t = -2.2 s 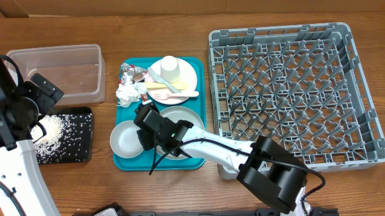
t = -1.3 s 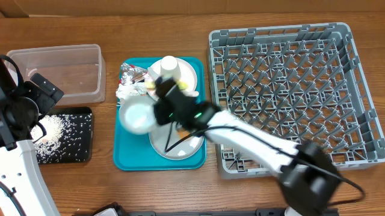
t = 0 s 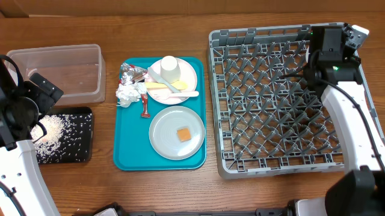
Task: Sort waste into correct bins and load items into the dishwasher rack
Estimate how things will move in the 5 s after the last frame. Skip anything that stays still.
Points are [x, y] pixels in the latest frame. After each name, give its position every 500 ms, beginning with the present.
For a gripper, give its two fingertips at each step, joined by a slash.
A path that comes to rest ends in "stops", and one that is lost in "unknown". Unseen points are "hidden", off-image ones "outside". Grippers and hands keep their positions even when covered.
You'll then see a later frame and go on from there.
small white bowl: [319, 54] hidden [327, 55] [320, 64] [315, 64] [315, 64] [315, 64] [315, 64] [315, 64] [315, 64] hidden
robot's left gripper: [23, 122]/[49, 90] [25, 121]/[51, 89] [25, 121]/[51, 89] [25, 120]/[51, 89] [26, 121]/[51, 89] [26, 121]/[52, 89] [25, 120]/[51, 88] [25, 119]/[51, 87] [32, 115]/[57, 86] [34, 116]/[58, 87] [34, 117]/[59, 88]
robot's right gripper: [353, 62]/[353, 62] [350, 62]/[350, 62] [335, 60]/[335, 60] [304, 58]/[313, 58] [304, 51]/[318, 56] [297, 70]/[297, 70] [291, 70]/[291, 70] [305, 61]/[305, 61] [302, 66]/[302, 66] [289, 77]/[289, 77] [271, 82]/[271, 82]

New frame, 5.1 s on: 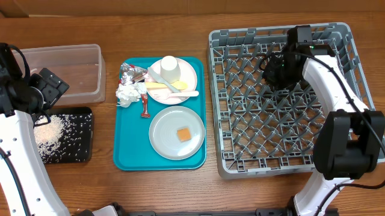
small white bowl: hidden [315, 64] hidden hidden [317, 67] [315, 67] [316, 64] [327, 59] hidden [315, 51] [297, 64]
robot's left gripper: [34, 117]/[59, 88] [35, 118]/[60, 88] [35, 118]/[60, 88] [35, 117]/[59, 88] [34, 117]/[59, 87] [37, 115]/[61, 85] [37, 114]/[61, 85] [37, 114]/[61, 84] [38, 113]/[62, 84] [45, 111]/[67, 82] [45, 110]/[67, 81]
robot's right gripper: [270, 82]/[270, 82] [308, 58]/[309, 59] [301, 74]/[301, 74] [277, 75]/[277, 75] [323, 53]/[340, 71] [330, 74]/[343, 87] [329, 83]/[330, 83] [345, 55]/[345, 55] [323, 52]/[324, 52] [324, 59]/[324, 59] [303, 62]/[305, 62]

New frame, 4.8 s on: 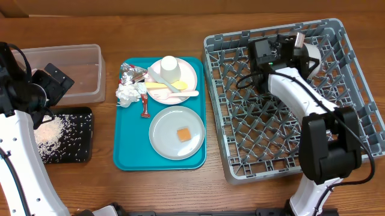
small white bowl: [309, 61] [279, 70] [272, 78] [270, 81] [269, 83] stops
robot's left gripper: [45, 111]/[67, 82] [45, 110]/[68, 81] [46, 111]/[68, 82] [46, 111]/[68, 82] [46, 111]/[68, 82] [55, 114]/[77, 85] [108, 102]/[139, 88] [120, 121]/[148, 111] [134, 133]/[157, 126] [142, 144]/[159, 138] [146, 145]/[157, 141]
robot's right gripper: [319, 62]/[319, 62] [280, 72]/[290, 71] [271, 45]/[290, 50] [297, 59]/[297, 59] [273, 75]/[274, 76] [278, 43]/[304, 61] [346, 28]/[367, 55] stops

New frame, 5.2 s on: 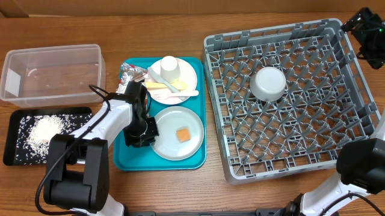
grey plate: [176, 133] [167, 127] [145, 110] [96, 109] [41, 114] [28, 128] [26, 145] [28, 147] [30, 143] [32, 141] [33, 139]
orange food cube: [183, 134] [174, 129] [154, 111] [106, 107] [51, 108] [42, 122] [45, 139] [45, 142] [43, 139] [44, 137] [45, 135]
robot's left gripper: [149, 145]/[153, 143] [142, 139]/[142, 139] [120, 121]/[120, 121] [75, 116]/[75, 116] [22, 141]/[22, 141] outside [7, 171]/[7, 171] [13, 161]/[13, 161] [6, 157]/[6, 157] [6, 151]/[7, 151] [8, 152]/[8, 152]

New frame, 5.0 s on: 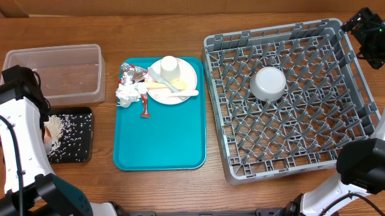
grey plate: [33, 139] [33, 139] [34, 138] [39, 128] [70, 88] [141, 94] [176, 127] [174, 130] [171, 132] stops
orange food cube: [45, 135] [52, 134] [60, 135] [67, 137] [67, 137] [67, 137] [67, 137] [67, 137] [67, 137] hidden hidden
robot's left gripper: [8, 152]/[8, 152] [8, 158]/[9, 158] [9, 154]/[9, 154] [7, 152]/[7, 152] [51, 111]/[51, 110] [112, 108]/[112, 108] [148, 134]/[148, 134] [141, 134]/[144, 134] [140, 136]/[141, 136] [114, 105]/[146, 98] [82, 112]/[112, 97]
robot's right gripper: [346, 28]/[368, 55] [346, 28]/[368, 55] [346, 28]/[368, 55] [346, 28]/[368, 55] [346, 28]/[368, 55] [346, 28]/[368, 55] [346, 28]/[368, 55] [346, 28]/[368, 55] [346, 28]/[367, 55] [301, 43]/[325, 64] [202, 74]/[233, 68]

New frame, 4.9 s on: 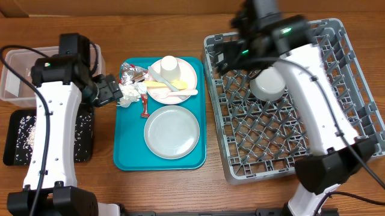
grey plate: [171, 132] [171, 132] [171, 132] [173, 132] [175, 133] [175, 132] [170, 124] [165, 116] [192, 94] [273, 67] [309, 52]
robot's left gripper: [84, 111]/[115, 96] [77, 111]/[107, 95] [77, 111]/[107, 95] [77, 111]/[107, 94] [77, 111]/[107, 94] [77, 110]/[107, 93] [77, 110]/[107, 93] [77, 110]/[107, 93] [77, 110]/[107, 93] [77, 109]/[107, 92] [81, 106]/[110, 88]
robot's right gripper: [215, 66]/[247, 64] [182, 102]/[208, 91] [180, 114]/[202, 105] [177, 124]/[196, 115] [180, 123]/[199, 114] [180, 116]/[199, 106] [190, 115]/[194, 113] [188, 102]/[188, 102] [225, 73]/[225, 73] [331, 61]/[331, 61] [338, 53]/[338, 53]

